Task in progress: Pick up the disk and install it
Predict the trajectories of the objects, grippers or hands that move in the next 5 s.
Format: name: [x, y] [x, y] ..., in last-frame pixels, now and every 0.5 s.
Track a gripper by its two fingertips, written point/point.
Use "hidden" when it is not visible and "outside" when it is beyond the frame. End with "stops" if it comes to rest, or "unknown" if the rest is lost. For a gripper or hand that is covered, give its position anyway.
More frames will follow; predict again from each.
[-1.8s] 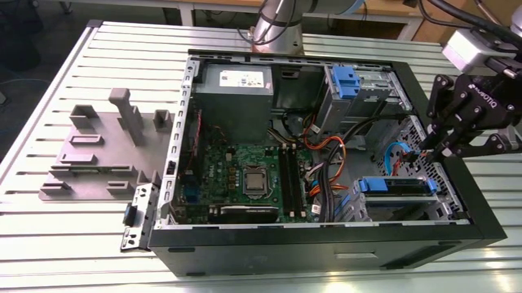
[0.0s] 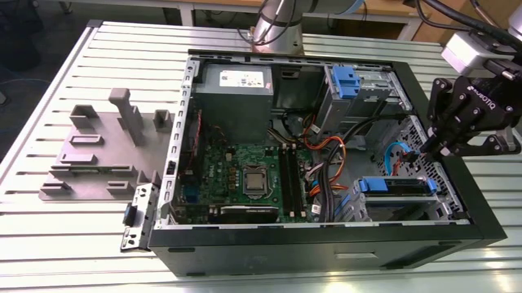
gripper: [427, 151]/[433, 161] [429, 154]/[431, 158] [429, 154]/[431, 158] [429, 153]/[431, 157] [427, 153]/[430, 157] [427, 154]/[429, 157] [426, 156]/[428, 160] [424, 157]/[426, 161] [425, 161]/[428, 165] [423, 163]/[425, 167] [419, 165]/[421, 169]

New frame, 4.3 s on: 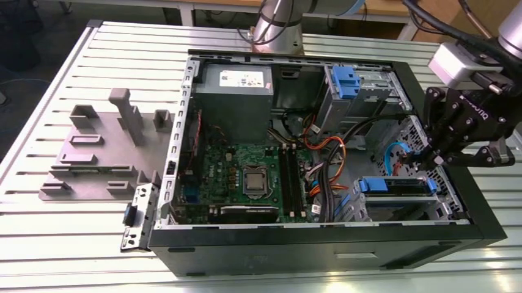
gripper: [424, 163]/[427, 167] [420, 164]/[422, 168] [419, 167]/[421, 171] [418, 169]/[420, 173] [415, 170]/[418, 174] [415, 170]/[417, 174] [414, 170]/[416, 174] [413, 172]/[415, 176] [414, 174]/[416, 178] stops

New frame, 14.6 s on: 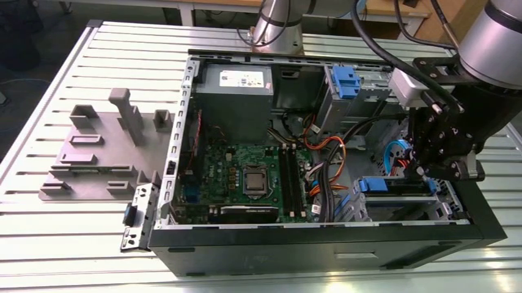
gripper: [412, 176]/[413, 176] [412, 176]/[413, 176] [412, 176]/[413, 176] [412, 176]/[412, 176] [407, 176]/[407, 177] [406, 176]/[407, 176] [409, 173]/[410, 173] [414, 168]/[414, 169] [418, 163]/[418, 163] stops

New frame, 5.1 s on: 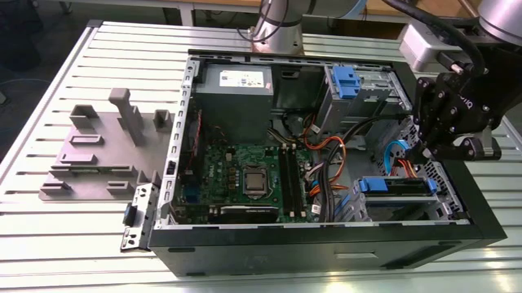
gripper: [417, 160]/[417, 161] [415, 158]/[415, 159] [414, 154]/[414, 155] [412, 151]/[412, 152] [411, 150]/[411, 151] [411, 149]/[412, 150] [409, 146]/[414, 154] [409, 146]/[413, 154] [408, 147]/[412, 155] [406, 149]/[411, 157] [404, 151]/[409, 159]

